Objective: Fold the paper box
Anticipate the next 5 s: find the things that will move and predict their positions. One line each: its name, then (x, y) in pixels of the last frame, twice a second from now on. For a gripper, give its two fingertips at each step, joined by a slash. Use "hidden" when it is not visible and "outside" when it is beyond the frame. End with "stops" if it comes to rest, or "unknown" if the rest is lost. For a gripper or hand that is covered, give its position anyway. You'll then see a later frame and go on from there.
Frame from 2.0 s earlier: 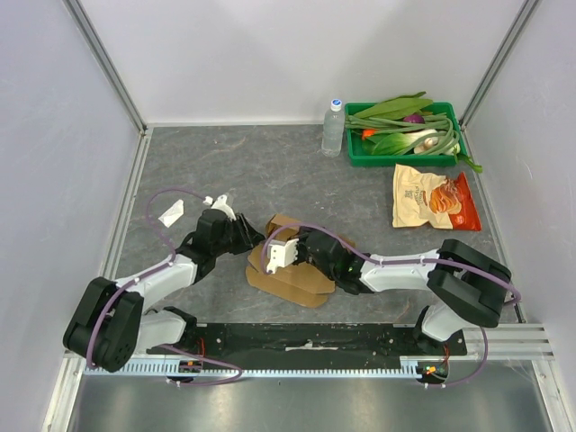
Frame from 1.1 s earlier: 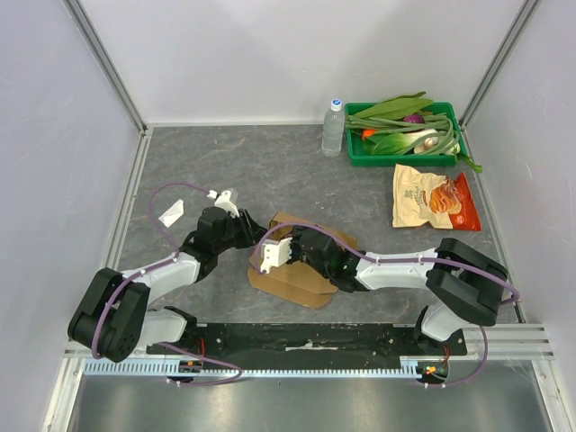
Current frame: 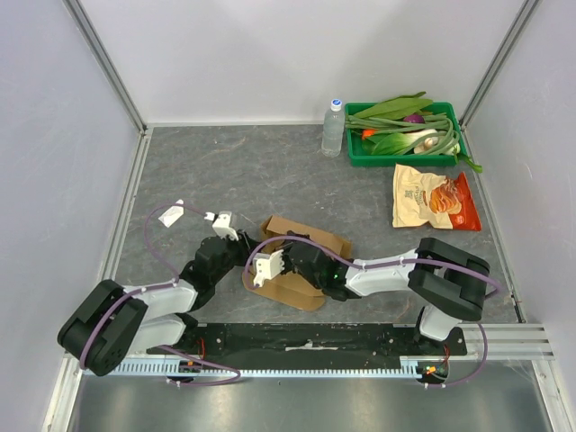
robot's left gripper: (256, 242)/(264, 242) (251, 239)/(260, 239) (250, 241)/(256, 240) (261, 240)/(270, 240) (257, 238)/(268, 238) (261, 238)/(272, 240) (265, 233)/(272, 235) (262, 231)/(268, 231) (272, 227)/(272, 227) (265, 228)/(271, 228) (273, 226)/(273, 226)

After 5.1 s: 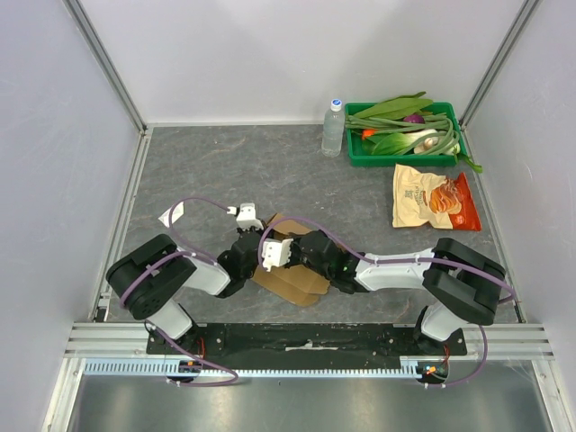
robot's left gripper: (274, 226)/(274, 226) (256, 242)/(268, 242) (235, 229)/(249, 224) (263, 224)/(269, 223) (268, 224)/(270, 223) (268, 223)/(270, 223) (267, 225)/(270, 224) (267, 225)/(271, 224) (253, 230)/(262, 228) (245, 243)/(252, 243) (250, 248)/(258, 248)
robot's right gripper: (287, 236)/(287, 236) (280, 240)/(280, 240) (280, 240)/(280, 240) (280, 240)/(280, 240) (281, 248)/(288, 228) (336, 217)/(363, 208) (320, 241)/(338, 240) (313, 242)/(327, 244) (312, 230)/(325, 233) stops

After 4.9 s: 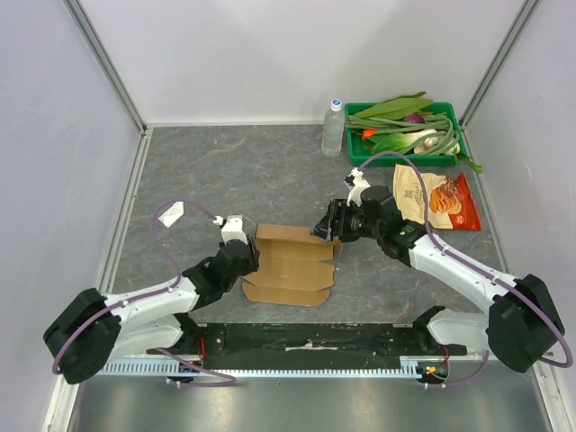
brown cardboard box: (291, 264) (290, 263) (291, 262) (292, 258) (289, 252) (287, 248) (285, 243) stops
robot's left gripper: (249, 251)/(258, 251) (255, 240)/(264, 240) (259, 235)/(263, 235) (260, 234)/(260, 234) (255, 227)/(255, 227) (252, 222)/(252, 222) stops
robot's right gripper: (311, 232)/(326, 231) (311, 233)/(325, 233) (307, 234)/(320, 234) (312, 233)/(326, 235) (302, 222)/(311, 224) (301, 218)/(301, 218) (304, 213)/(318, 214) (311, 241)/(313, 240) (327, 227)/(327, 227) (335, 222)/(335, 222) (322, 216)/(322, 216)

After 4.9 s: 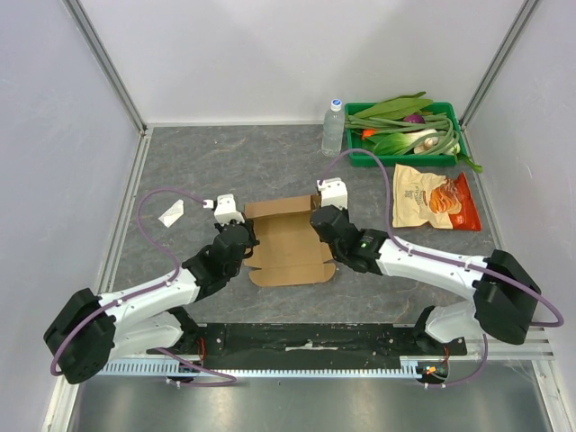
robot's right gripper: (327, 218)/(327, 218) (316, 218)/(316, 218) (313, 225)/(313, 225) (324, 241)/(339, 238) (326, 246)/(336, 244) (320, 250)/(320, 250) (323, 237)/(334, 232) (342, 203)/(365, 194) (334, 196)/(351, 185) (322, 216)/(335, 200) (311, 224)/(319, 208)

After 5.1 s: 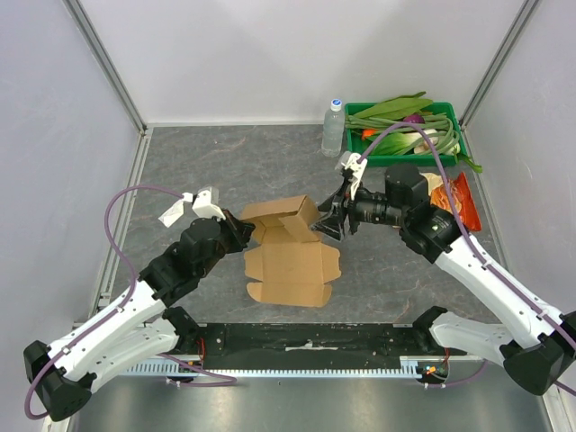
brown cardboard box: (289, 251) (287, 251) (280, 254) (281, 245) (282, 247) (282, 247) (280, 246) (277, 247) stops
robot's left gripper: (253, 225)/(253, 225) (249, 226)/(249, 226) (245, 226)/(245, 226) (241, 226)/(241, 226) (242, 227)/(242, 227) (242, 227)/(242, 227) (239, 227)/(239, 227) (238, 227)/(238, 227) stops
robot's right gripper: (310, 225)/(317, 208) (304, 226)/(315, 211) (296, 227)/(310, 215) (303, 233)/(319, 221) (306, 237)/(325, 217) (305, 228)/(317, 212) (296, 219)/(305, 209) (297, 214)/(306, 208) (296, 206)/(305, 201) (299, 209)/(299, 209) (293, 215)/(319, 205)

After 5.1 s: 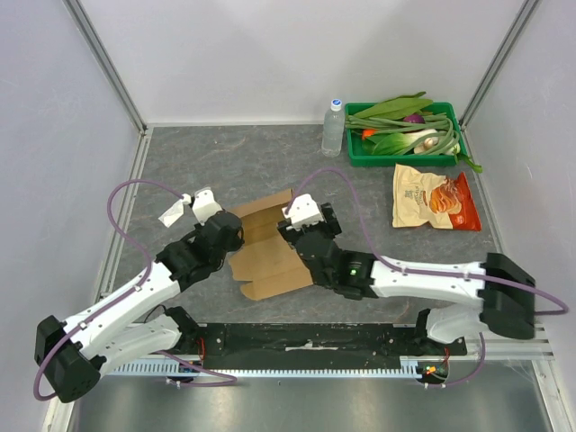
brown cardboard box: (274, 245) (277, 244) (282, 243) (282, 244) (285, 234) (283, 233) (282, 232) (264, 236) (273, 234) (284, 241) (275, 242)
robot's left gripper: (234, 229)/(234, 229) (235, 229)/(235, 229) (240, 232)/(240, 232) (232, 238)/(248, 229) (260, 234)/(279, 239) (300, 252)/(317, 279) (297, 247)/(300, 253) (288, 230)/(288, 230) (268, 205)/(268, 205) (265, 210)/(265, 210) (263, 205)/(263, 205)
robot's right gripper: (294, 217)/(320, 207) (318, 219)/(343, 209) (307, 259)/(324, 257) (317, 253)/(317, 253) (321, 239)/(321, 239) (320, 238)/(320, 239) (315, 233)/(328, 242) (360, 196)/(385, 199) (324, 247)/(350, 235) (299, 255)/(320, 236) (286, 233)/(304, 217)

